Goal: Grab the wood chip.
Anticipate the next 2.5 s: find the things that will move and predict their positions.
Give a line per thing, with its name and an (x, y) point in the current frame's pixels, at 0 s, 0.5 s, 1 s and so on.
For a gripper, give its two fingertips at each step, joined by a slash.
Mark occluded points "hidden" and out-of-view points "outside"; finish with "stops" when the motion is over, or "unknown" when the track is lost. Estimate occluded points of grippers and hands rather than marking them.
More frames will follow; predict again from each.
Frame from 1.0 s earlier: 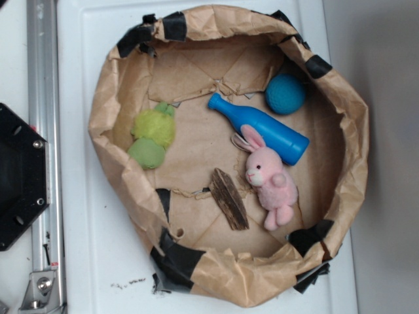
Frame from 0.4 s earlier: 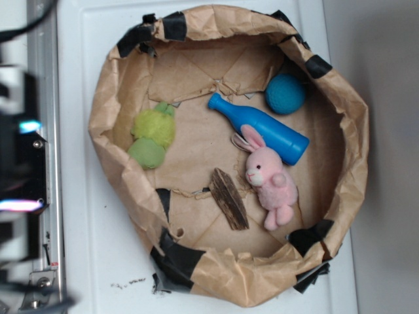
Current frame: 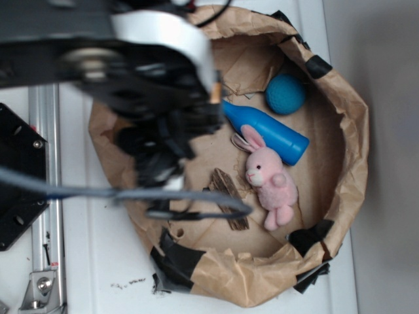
pink plush bunny: (270, 179) (270, 179) (274, 182) (282, 189) (284, 190) (279, 188)
black robot gripper: (182, 111)/(166, 177) (214, 114)/(199, 167) (228, 136)/(212, 184) (241, 179)/(220, 225) (241, 191)/(227, 216) (221, 190)/(209, 212)

